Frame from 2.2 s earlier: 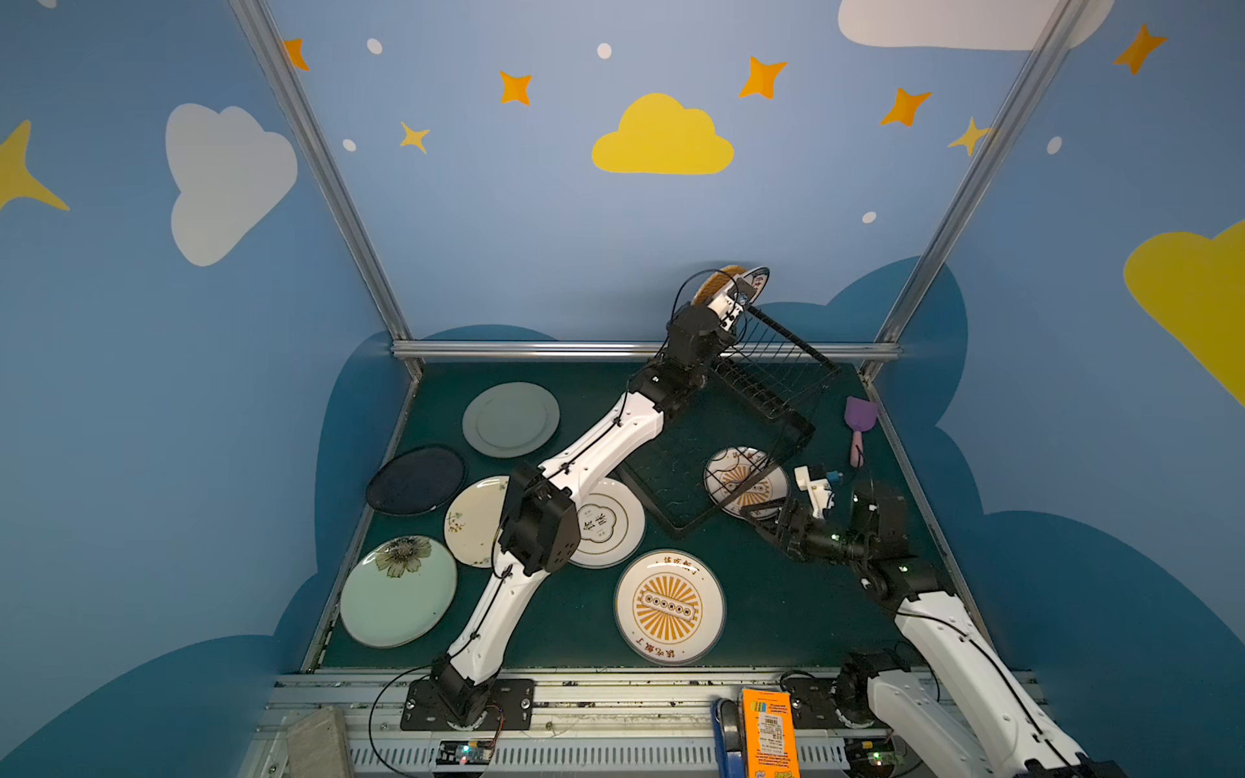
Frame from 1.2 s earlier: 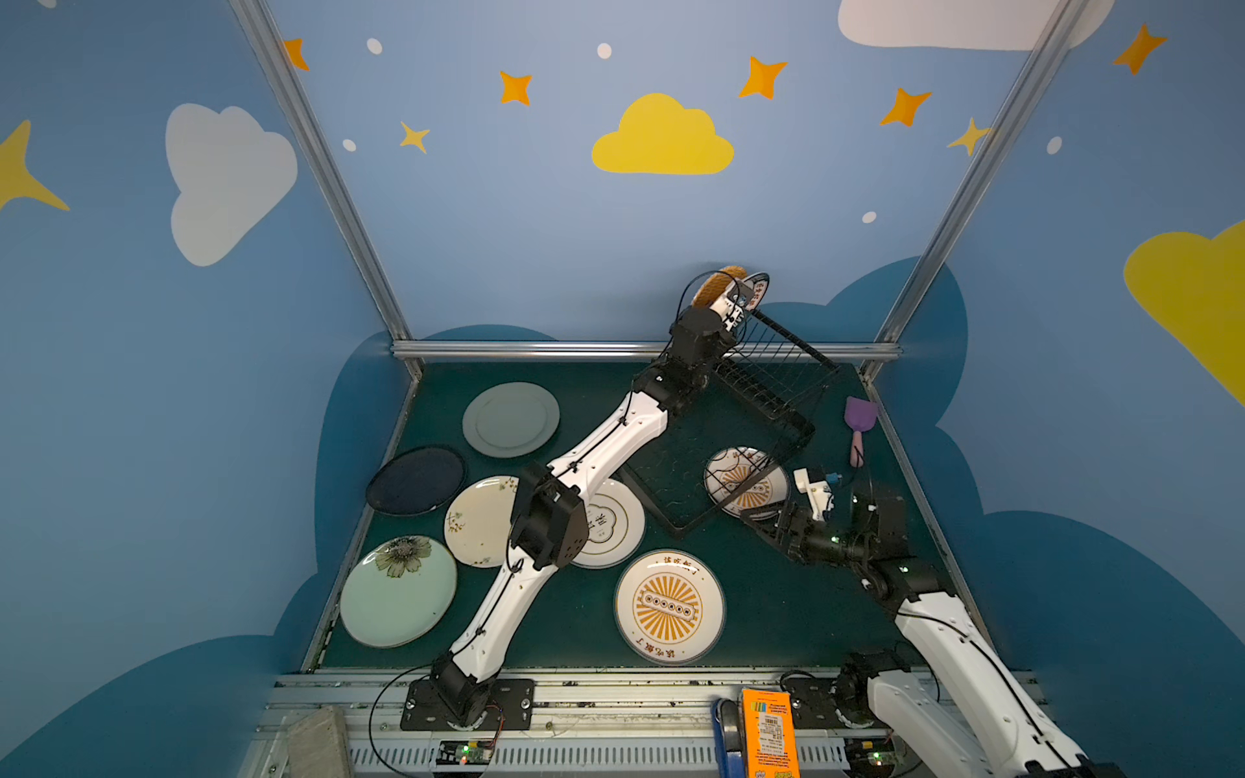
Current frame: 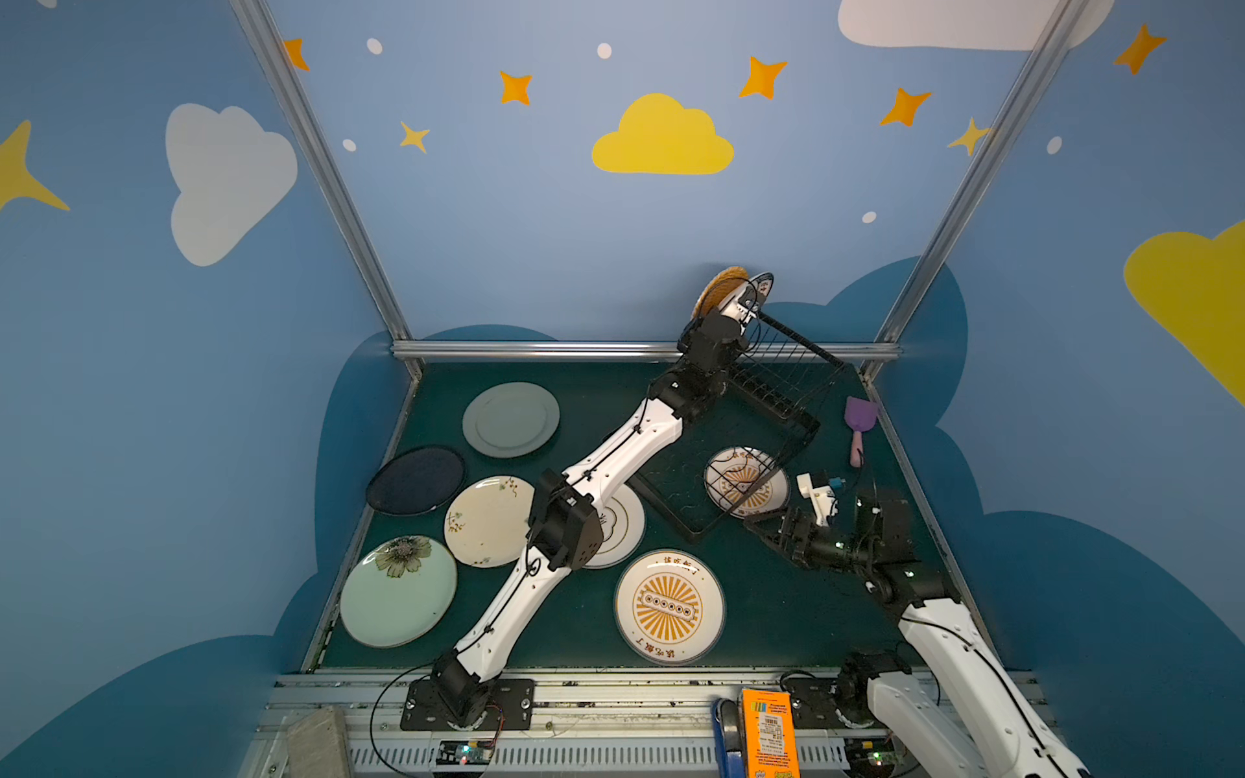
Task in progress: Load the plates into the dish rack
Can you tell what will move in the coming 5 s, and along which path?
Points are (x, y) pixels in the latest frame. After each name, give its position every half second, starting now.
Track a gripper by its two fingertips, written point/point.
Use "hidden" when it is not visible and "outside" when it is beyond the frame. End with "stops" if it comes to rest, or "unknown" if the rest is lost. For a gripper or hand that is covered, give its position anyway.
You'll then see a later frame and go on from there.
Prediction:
orange sunburst plate: (745, 482) (745, 482) (745, 482) (745, 482) (745, 482) (745, 482) (745, 482) (745, 482) (745, 481) (759, 491) (783, 510)
left gripper: (739, 319)/(745, 325) (735, 315)/(749, 327) (731, 307)/(749, 323) (731, 288)/(739, 311) (654, 370)/(652, 399) (637, 394)/(636, 416) (620, 419)/(620, 434) (614, 422)/(614, 436) (610, 419)/(610, 434) stops
right gripper: (745, 519)/(749, 527) (747, 519)/(751, 527) (749, 519)/(755, 529) (759, 508)/(766, 523) (774, 500)/(786, 515) (773, 499)/(782, 512) (771, 498)/(779, 508) (772, 499)/(778, 507) (774, 500)/(778, 506) (790, 510)/(793, 516) (816, 528)/(818, 533)

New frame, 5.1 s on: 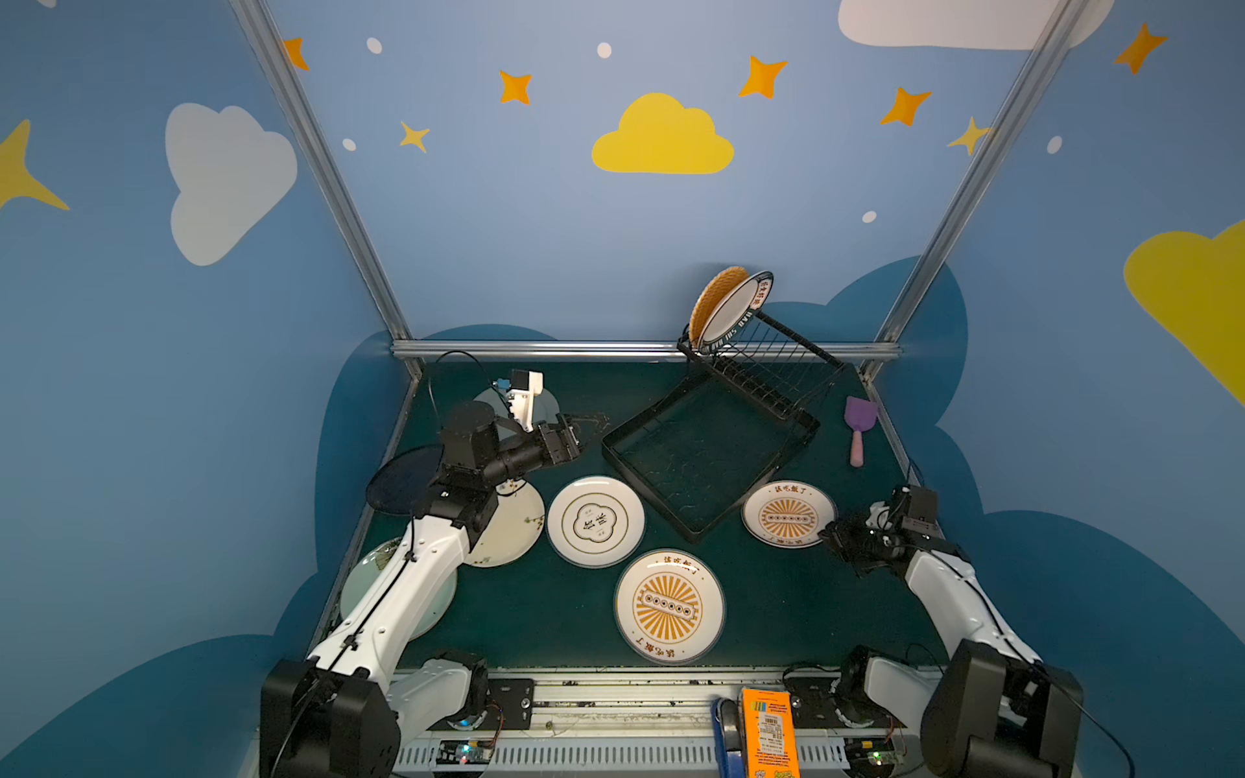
orange sunburst plate: (788, 513) (788, 521) (780, 513) (748, 499) (736, 489) (725, 482) (691, 460) (657, 438) (675, 369) (720, 317) (756, 313)
left gripper: (605, 416)/(605, 434) (605, 416)/(607, 434) (613, 418)/(613, 434) (693, 459)/(691, 470) (703, 465)/(699, 472) (699, 461)/(695, 467) (661, 444)/(657, 451) (622, 427)/(619, 435) (649, 366)/(645, 375) (707, 323)/(707, 332) (755, 326)/(761, 333)
right gripper: (821, 531)/(823, 537) (821, 539)/(825, 545) (815, 535)/(819, 541) (787, 519)/(791, 525) (775, 508)/(779, 515) (769, 501)/(775, 510) (760, 486)/(768, 500) (751, 472)/(762, 490) (741, 478)/(753, 497) (733, 487)/(745, 506) (727, 492)/(739, 512)

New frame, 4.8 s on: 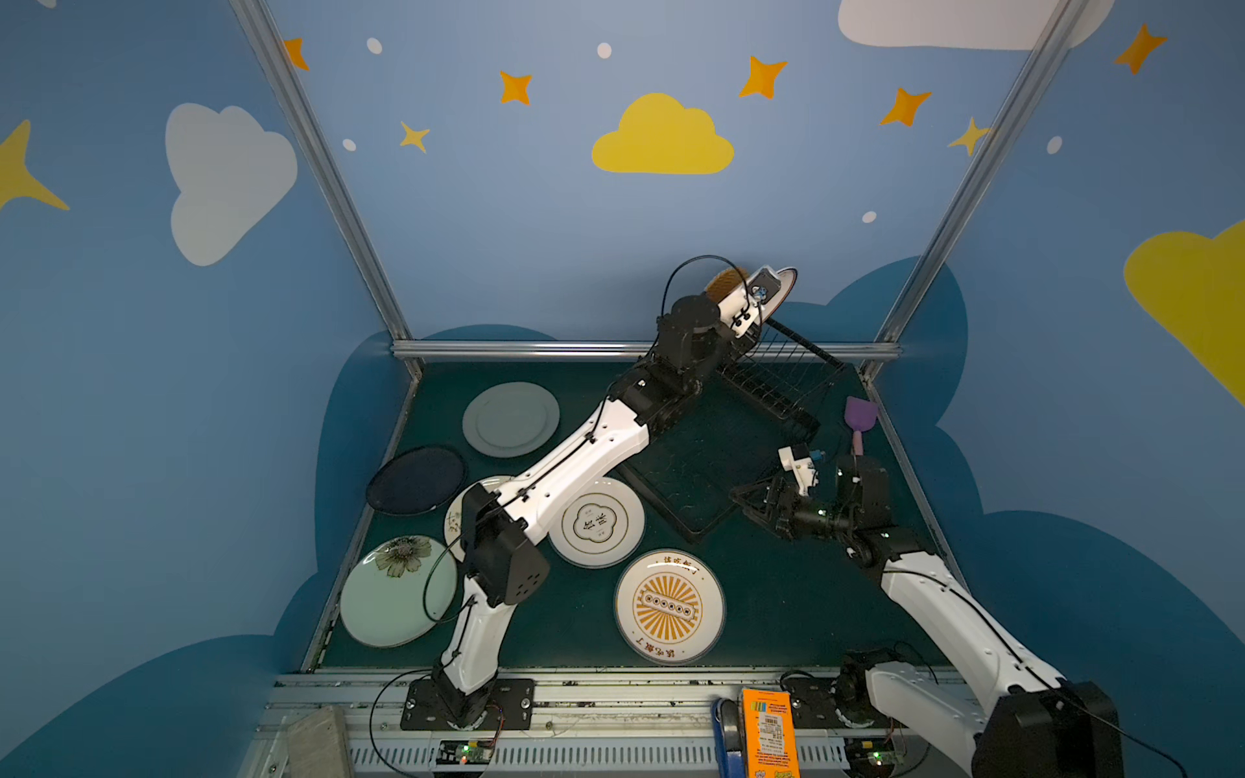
right gripper: (729, 490)/(741, 510) (724, 496)/(735, 515) (723, 501)/(735, 520) (722, 504)/(735, 522) (722, 506)/(735, 524) (722, 510)/(735, 527) stops

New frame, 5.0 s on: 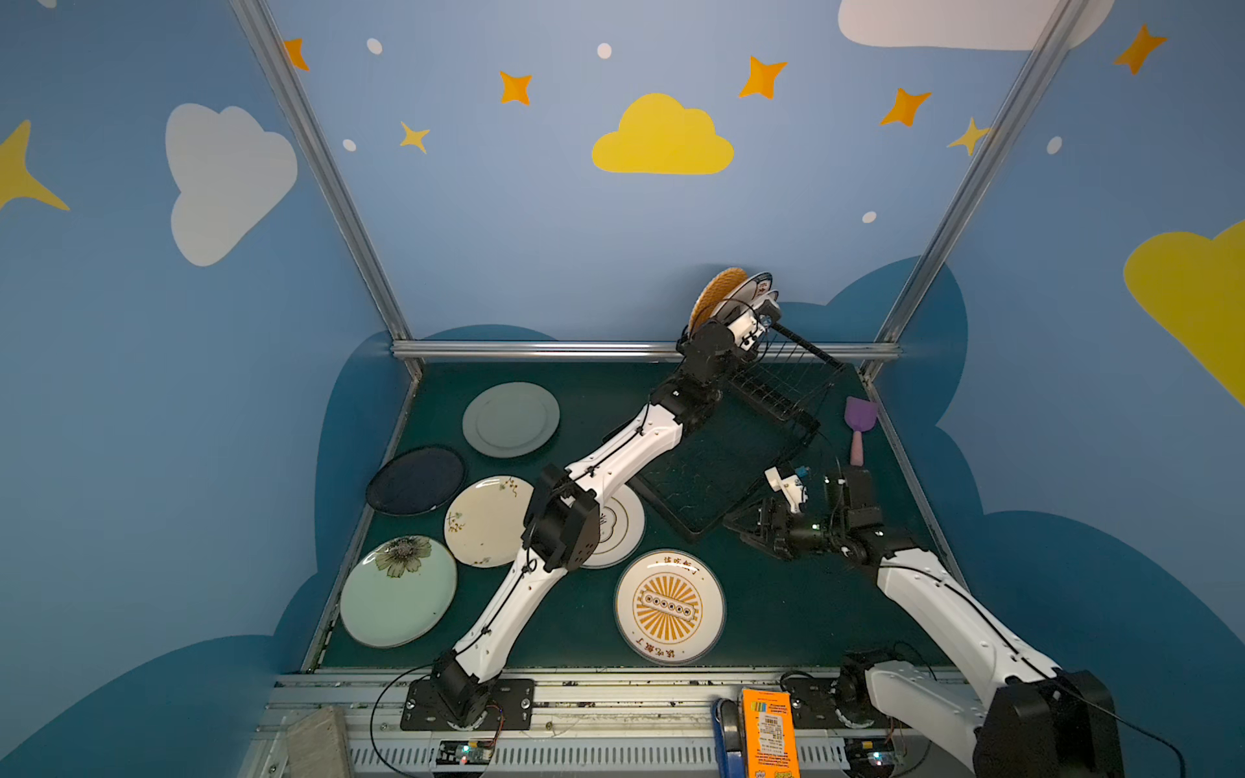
orange sunburst plate: (669, 605) (669, 605) (669, 605) (669, 605) (669, 605) (669, 605) (661, 606) (652, 606) (643, 596) (648, 549) (666, 482)
left gripper: (743, 335)/(753, 344) (741, 335)/(757, 348) (729, 346)/(737, 364) (718, 357)/(718, 379) (706, 368)/(698, 395) (642, 432)/(636, 455) (616, 455)/(610, 476) (609, 453)/(603, 475) (593, 453)/(587, 476) (600, 460)/(594, 482) (625, 472)/(618, 492)
right gripper: (722, 517)/(735, 535) (722, 517)/(735, 535) (722, 530)/(737, 547) (723, 542)/(738, 560) (724, 554)/(739, 572) (703, 575)/(718, 587) (694, 591)/(704, 598) (693, 594)/(699, 600) (688, 583)/(692, 589) (694, 543)/(698, 550) (711, 489)/(715, 497)

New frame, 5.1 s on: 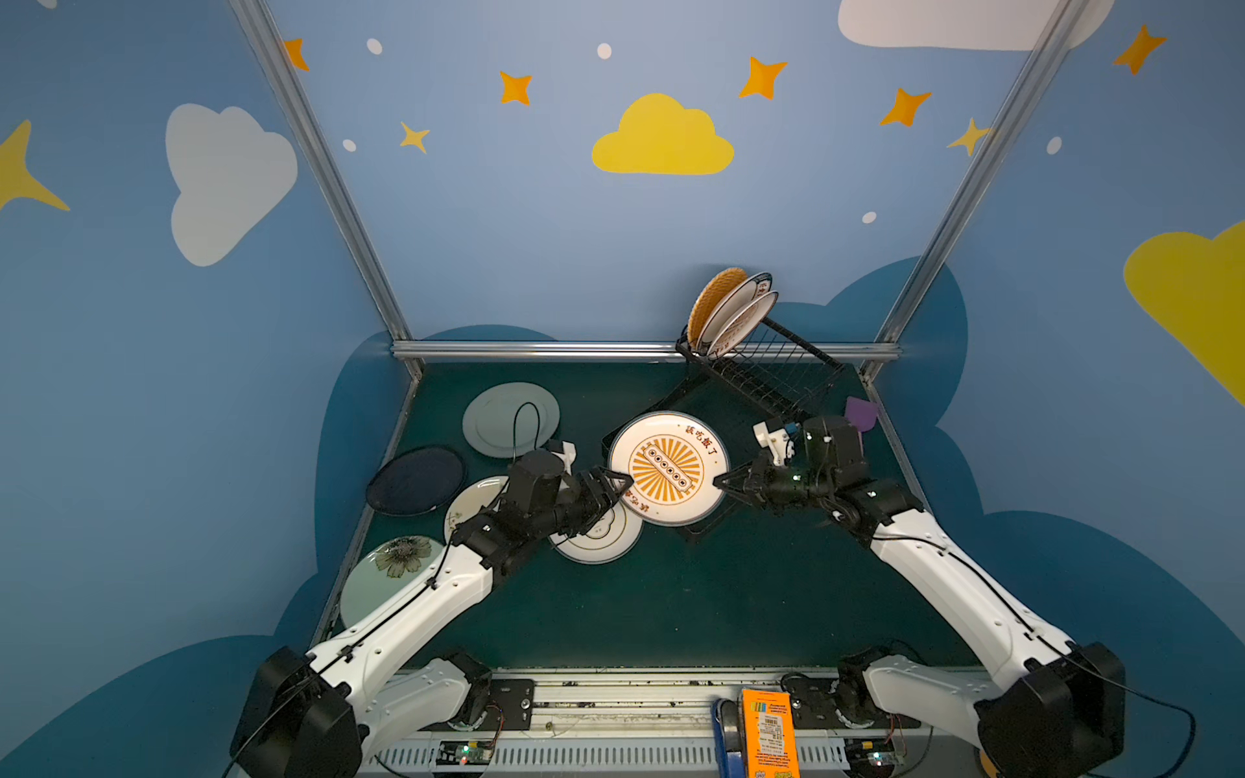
orange sunburst plate: (669, 469) (675, 470) (659, 462) (680, 415) (733, 348) (762, 321) (774, 321) (764, 316) (760, 320) stops
left gripper: (630, 475)/(622, 494) (637, 475)/(632, 485) (622, 473)/(618, 482) (648, 431)/(647, 441) (710, 369)/(713, 377) (749, 344)/(754, 351) (772, 343)/(777, 349) stops
right gripper: (714, 478)/(718, 486) (721, 477)/(726, 485) (721, 471)/(731, 486) (719, 480)/(731, 499) (718, 503)/(731, 520) (713, 513)/(727, 530) stops

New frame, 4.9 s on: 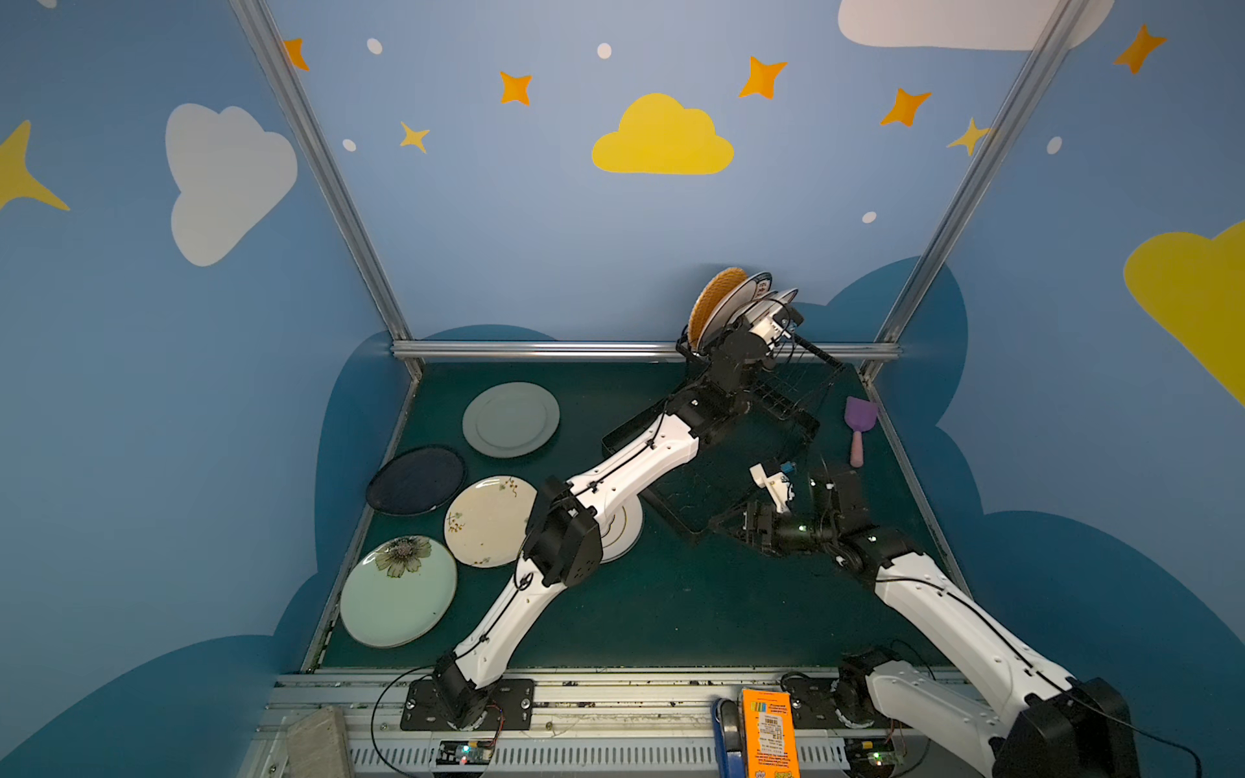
left gripper: (763, 340)/(768, 346) (761, 340)/(766, 346) (757, 336)/(770, 348) (764, 333)/(780, 348) (714, 361)/(721, 382) (647, 396)/(644, 425) (577, 473)/(568, 499) (562, 499)/(552, 522) stops
right gripper: (706, 517)/(720, 533) (706, 517)/(720, 533) (706, 517)/(720, 533) (709, 520)/(723, 536) (699, 529)/(713, 544) (685, 539)/(699, 553) (649, 534)/(661, 550) (626, 538)/(638, 550) (620, 533)/(630, 543) (617, 525)/(624, 533) (618, 523)/(622, 531)

